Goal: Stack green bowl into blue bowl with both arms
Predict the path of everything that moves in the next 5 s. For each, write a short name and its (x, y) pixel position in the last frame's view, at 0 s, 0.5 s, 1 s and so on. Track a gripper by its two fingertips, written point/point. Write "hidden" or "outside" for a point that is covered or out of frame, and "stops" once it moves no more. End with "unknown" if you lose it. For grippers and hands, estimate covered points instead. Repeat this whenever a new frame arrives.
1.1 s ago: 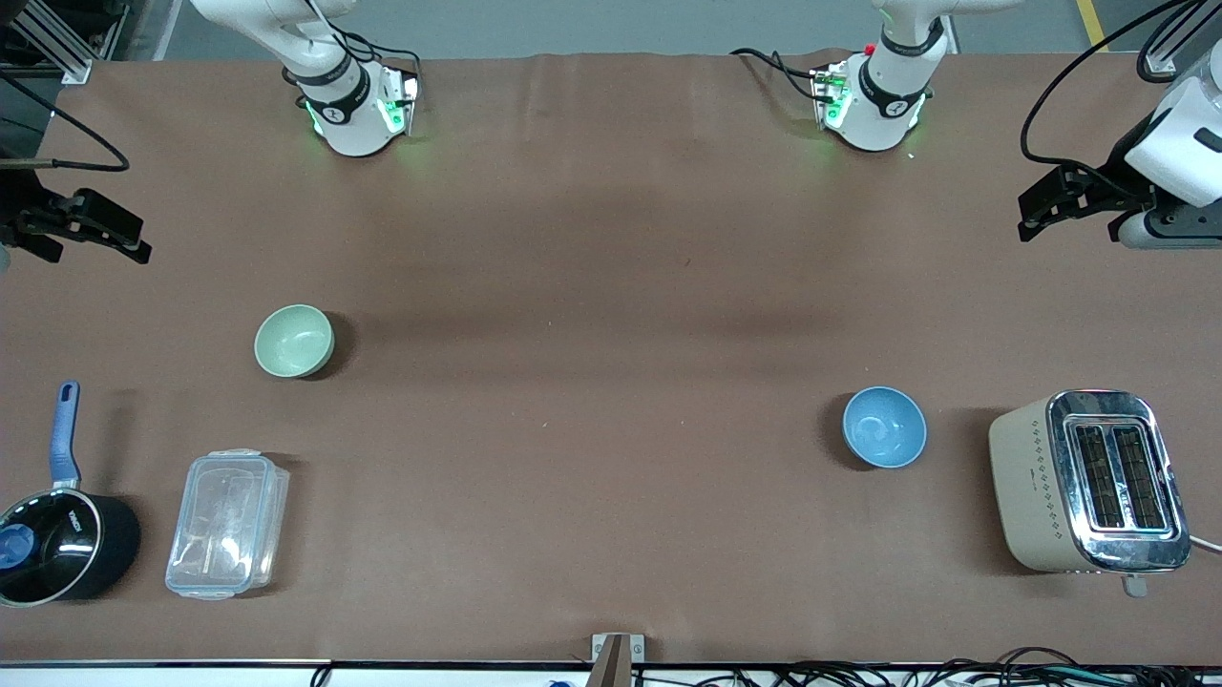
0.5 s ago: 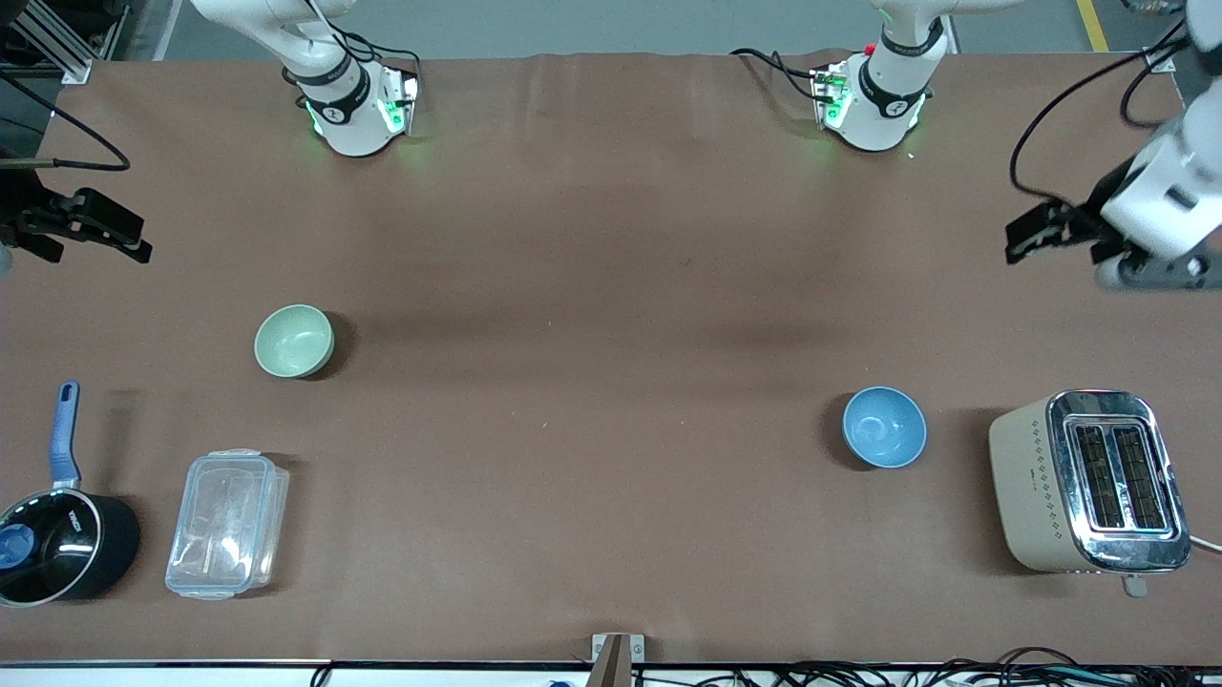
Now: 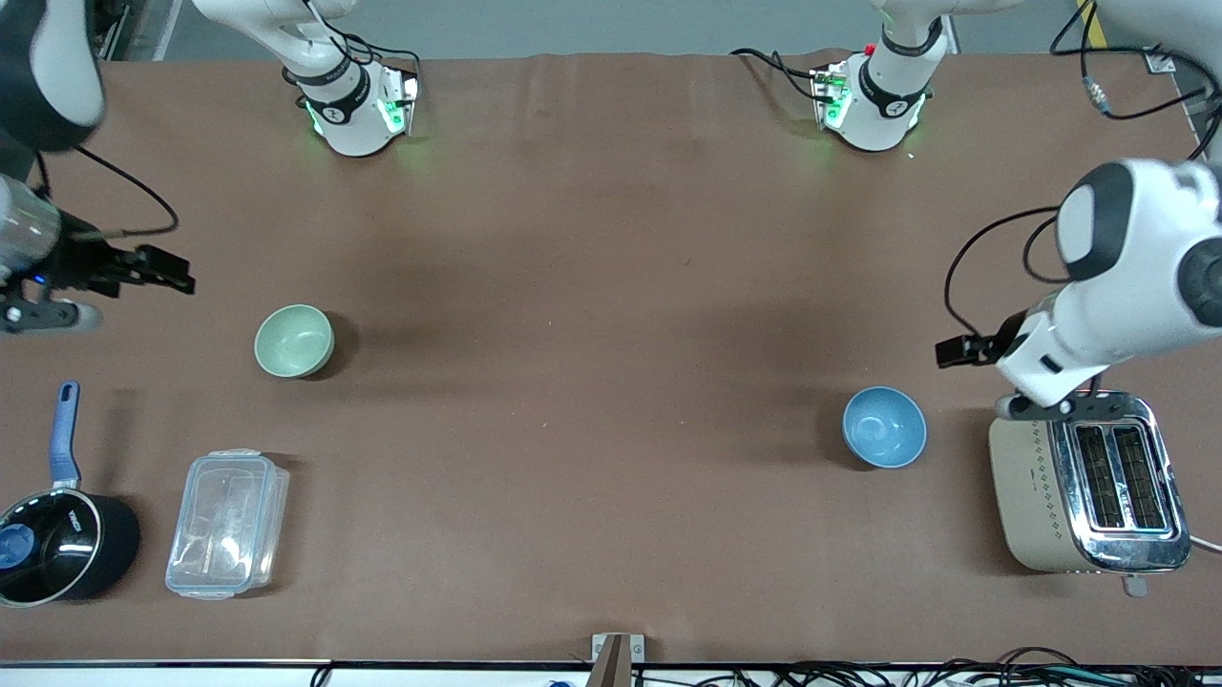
green bowl: (294, 342) (294, 342) (294, 342) (296, 341) (283, 331) (255, 315) (294, 314) (358, 315) (450, 319) (542, 324) (573, 331)
blue bowl: (884, 427) (884, 427) (884, 427) (875, 430) (797, 419) (660, 392) (607, 364) (578, 349) stops
robot's left gripper: (941, 364)/(1003, 364) (906, 411)/(959, 410) (901, 425)/(936, 423) (912, 426)/(915, 426) (848, 435)/(850, 435) (694, 383)/(696, 382) (619, 345)/(621, 345) (609, 337)/(613, 336) (607, 368)/(643, 356) (737, 410)/(791, 386) (842, 415)/(901, 395)
robot's right gripper: (121, 292)/(189, 288) (199, 332)/(254, 327) (239, 344)/(286, 340) (262, 350)/(278, 349) (257, 343)/(260, 343) (218, 325)/(222, 324) (235, 319)/(238, 318) (290, 318)/(294, 318) (353, 328)/(356, 328) (494, 326)/(497, 326) (552, 336)/(556, 336)

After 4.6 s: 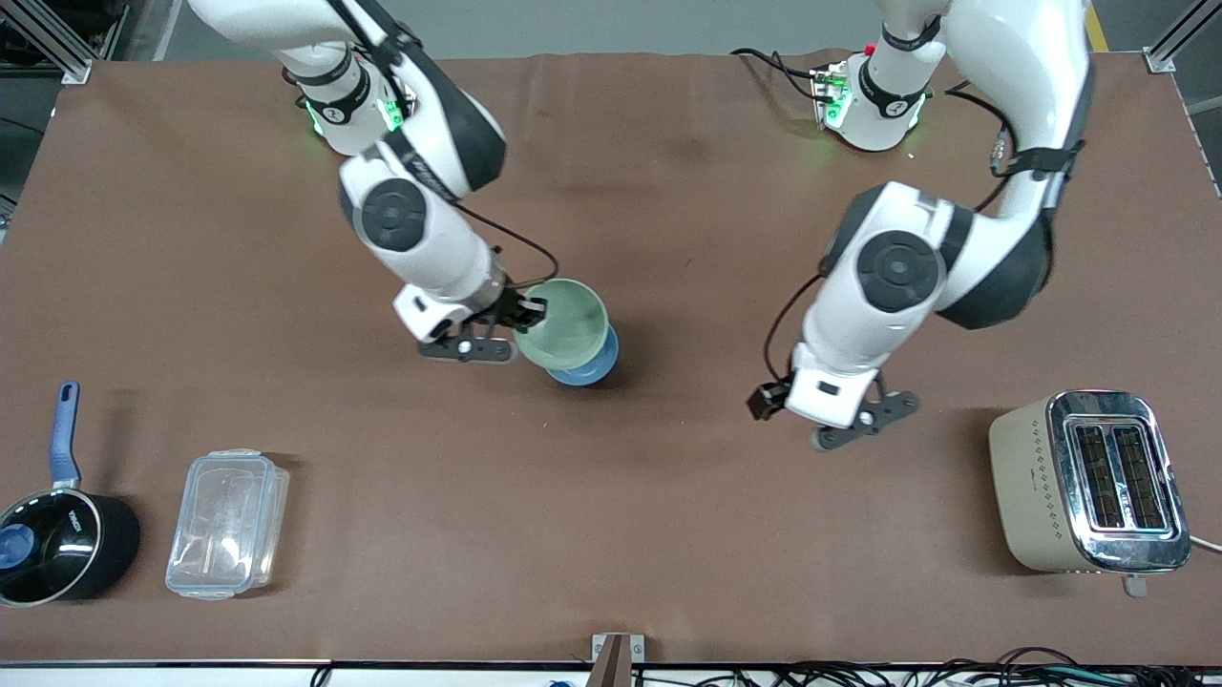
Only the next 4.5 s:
green bowl: (561, 324) (576, 333) (589, 330) (586, 336) (581, 340) stops
robot's left gripper: (764, 413)/(819, 389) (859, 416)/(920, 397) (918, 410)/(984, 398) (931, 401)/(999, 390) (961, 384)/(1033, 374) (964, 375)/(1037, 365) (1022, 319)/(1106, 318) (1025, 286)/(1110, 286) (1041, 240)/(1124, 241) (1024, 238)/(1106, 241)
robot's right gripper: (518, 327)/(521, 327) (549, 339)/(552, 339) (553, 329)/(556, 329) (549, 338)/(552, 338) (531, 341)/(559, 343) (437, 333)/(497, 344) (180, 295)/(256, 306) (21, 234)/(105, 238) (44, 250)/(127, 253) (46, 250)/(129, 253)

